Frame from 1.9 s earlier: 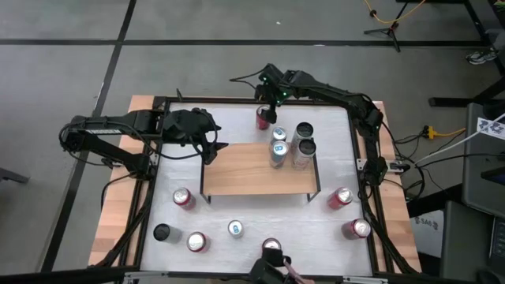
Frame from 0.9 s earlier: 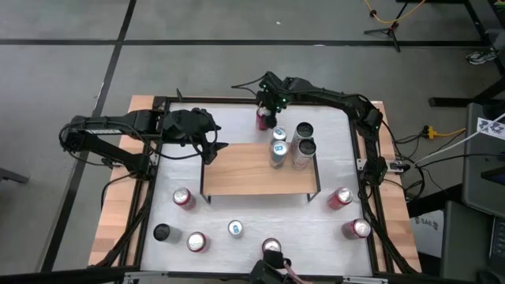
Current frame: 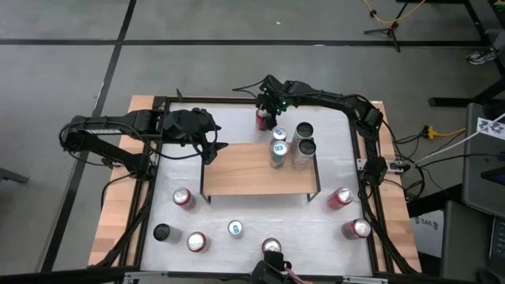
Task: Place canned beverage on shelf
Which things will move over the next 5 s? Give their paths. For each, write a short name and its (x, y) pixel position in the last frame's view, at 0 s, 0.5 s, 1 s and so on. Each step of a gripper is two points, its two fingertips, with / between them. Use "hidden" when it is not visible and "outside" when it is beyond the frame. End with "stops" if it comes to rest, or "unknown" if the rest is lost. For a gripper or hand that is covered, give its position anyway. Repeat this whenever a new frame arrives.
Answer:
red soda can: (263, 118) (263, 117) (259, 107) (248, 109) (241, 148) (246, 166) (249, 169) stops
robot's left gripper: (221, 129)/(228, 144) (221, 129)/(228, 144) (221, 129)/(228, 144) (222, 131)/(228, 147) (219, 147)/(222, 163) (218, 161)/(220, 179) (219, 167)/(220, 185) stops
robot's right gripper: (261, 123)/(264, 111) (262, 123)/(265, 110) (260, 106)/(264, 94) (248, 112)/(252, 99) (242, 153)/(244, 137) (248, 174)/(250, 157) (250, 175)/(252, 159) (250, 176)/(252, 159) (249, 179)/(252, 157) (253, 175)/(256, 153) (263, 171)/(266, 147)

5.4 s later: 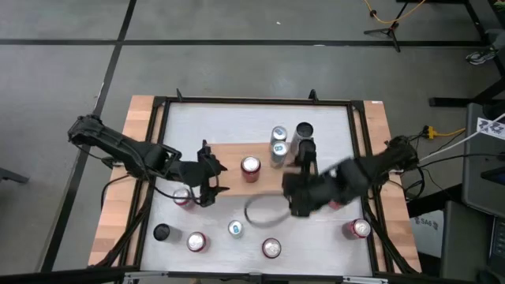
robot's left gripper: (227, 171)/(229, 188) (231, 172)/(234, 190) (234, 168)/(239, 185) (237, 162)/(243, 179) (235, 158)/(243, 174) (235, 162)/(241, 178) (235, 162)/(241, 179) (235, 162)/(241, 179) (235, 160)/(241, 177) (229, 157)/(236, 174) (229, 160)/(235, 176)
robot's right gripper: (282, 192)/(286, 166) (275, 212)/(280, 188) (260, 198)/(266, 176) (256, 194)/(262, 172) (253, 197)/(257, 174) (253, 199)/(257, 176) (255, 194)/(261, 172) (254, 186)/(262, 165) (249, 191)/(255, 169) (250, 197)/(255, 175) (249, 188)/(256, 166)

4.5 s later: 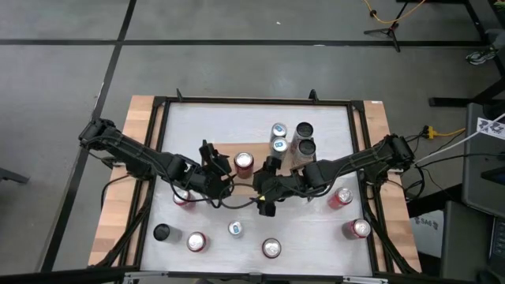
robot's left gripper: (229, 157)/(236, 174) (229, 160)/(235, 176) (228, 155)/(235, 172) (225, 151)/(233, 167) (223, 148)/(231, 164) (224, 156)/(230, 173) (225, 160)/(231, 177) (225, 156)/(232, 172) (224, 150)/(231, 166) (223, 153)/(229, 169) (225, 160)/(231, 177)
robot's right gripper: (250, 197)/(255, 175) (249, 188)/(256, 166) (247, 188)/(253, 166) (245, 191)/(250, 169) (246, 200)/(249, 177) (249, 192)/(253, 168) (249, 182)/(255, 160) (247, 185)/(252, 162) (246, 195)/(248, 171) (248, 198)/(250, 174) (248, 185)/(253, 161)

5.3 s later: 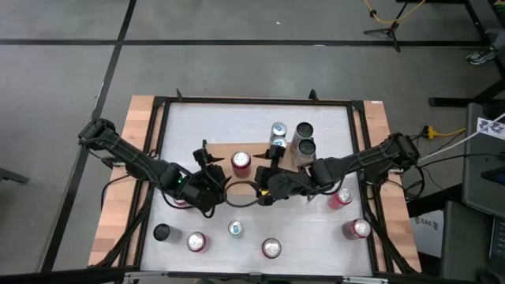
red soda can: (241, 165) (240, 165) (238, 164) (238, 163) (238, 162) (238, 162) (239, 161) (240, 160) (240, 159) (241, 159) (246, 153)
robot's left gripper: (225, 159)/(232, 176) (226, 159)/(233, 176) (223, 153)/(231, 170) (220, 149)/(228, 165) (221, 159)/(228, 175) (220, 155)/(229, 170) (220, 150)/(230, 165) (220, 147)/(230, 161) (219, 153)/(227, 168) (224, 153)/(233, 168) (232, 147)/(242, 161)
robot's right gripper: (248, 180)/(254, 156) (246, 180)/(252, 157) (245, 187)/(249, 163) (244, 195)/(246, 171) (246, 185)/(250, 161) (246, 183)/(250, 159) (245, 188)/(249, 164) (245, 189)/(248, 165) (249, 198)/(251, 173) (263, 206)/(264, 178) (263, 204)/(265, 177)

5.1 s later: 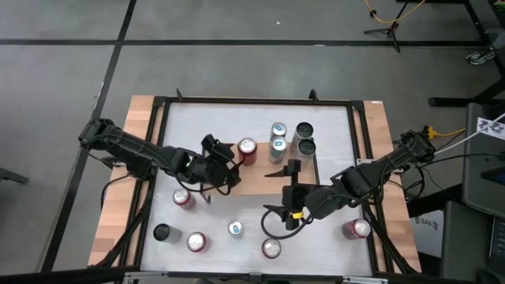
red soda can: (247, 151) (249, 147) (251, 145) (254, 144) stops
robot's left gripper: (234, 145)/(244, 160) (236, 143)/(245, 158) (229, 141)/(239, 155) (233, 134)/(244, 147) (237, 136)/(248, 148) (236, 144)/(245, 159) (233, 189)/(233, 208) (236, 219)/(233, 240) (237, 220)/(235, 240) stops
robot's right gripper: (264, 204)/(265, 177) (265, 199)/(268, 172) (280, 194)/(281, 166) (281, 195)/(282, 166) (281, 195)/(282, 166) (282, 199)/(281, 171) (283, 201)/(281, 173) (280, 209)/(277, 181) stops

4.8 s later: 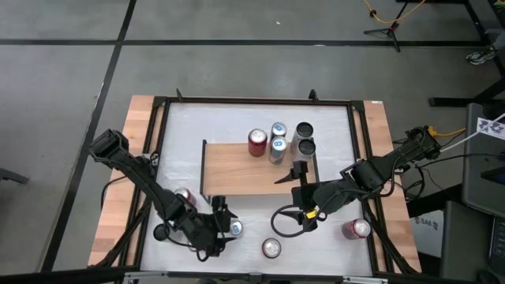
slim silver can with blue tab: (236, 229) (236, 229) (236, 229) (236, 230) (236, 230) (237, 230) (241, 230) (253, 208) (262, 175) stops
robot's left gripper: (238, 218)/(236, 237) (237, 218)/(236, 237) (237, 219)/(236, 238) (237, 221)/(235, 239) (237, 220)/(236, 239) (238, 221)/(237, 235) (243, 222)/(243, 236) (253, 198)/(255, 212) (262, 165)/(265, 178) (261, 159)/(265, 171) (262, 161)/(266, 173)

